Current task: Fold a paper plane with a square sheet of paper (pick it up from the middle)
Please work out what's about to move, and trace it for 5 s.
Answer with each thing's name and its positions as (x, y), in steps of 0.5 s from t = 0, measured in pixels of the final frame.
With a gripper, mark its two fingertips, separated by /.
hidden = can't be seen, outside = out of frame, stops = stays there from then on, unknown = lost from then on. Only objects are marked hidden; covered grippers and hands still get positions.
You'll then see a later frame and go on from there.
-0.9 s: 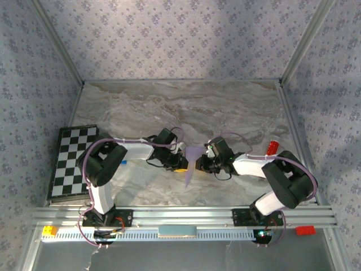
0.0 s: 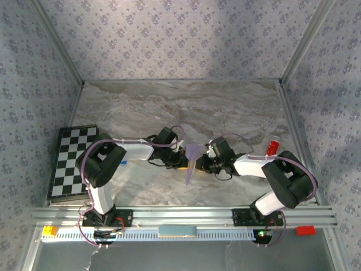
purple paper plane: (192, 159) (182, 151) (180, 156) (181, 157) (181, 158) (180, 157) (178, 153) stops
robot's left gripper: (189, 167)/(189, 167) (179, 161)/(180, 161) (178, 163)/(178, 163) (178, 164)/(178, 164) (178, 165)/(179, 165) (179, 166)/(180, 166) (176, 159)/(176, 159) (174, 160)/(174, 160) (173, 161)/(175, 161) (172, 161)/(176, 161) (172, 160)/(179, 161)
robot's right gripper: (195, 166)/(197, 167) (190, 159)/(195, 161) (183, 154)/(188, 156) (182, 153)/(185, 155) (183, 154)/(185, 155) (184, 155)/(186, 156) (194, 153)/(199, 156) (201, 160)/(207, 163) stops

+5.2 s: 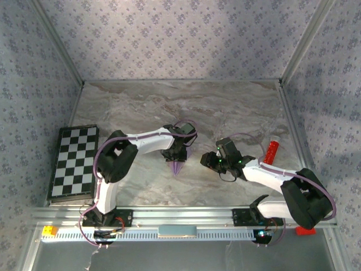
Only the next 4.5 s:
robot's left gripper: (172, 160)/(179, 160) (172, 160)/(179, 160) (172, 158)/(179, 158) (172, 155)/(179, 154) (143, 135)/(161, 133) (89, 142)/(110, 136) (100, 138)/(120, 135) (100, 133)/(119, 130) stops
robot's right gripper: (202, 161)/(208, 164) (202, 161)/(208, 164) (202, 160)/(208, 163) (203, 161)/(209, 164) (222, 137)/(235, 140) (241, 134)/(256, 135) (239, 133)/(258, 133) (240, 129)/(260, 130) stops

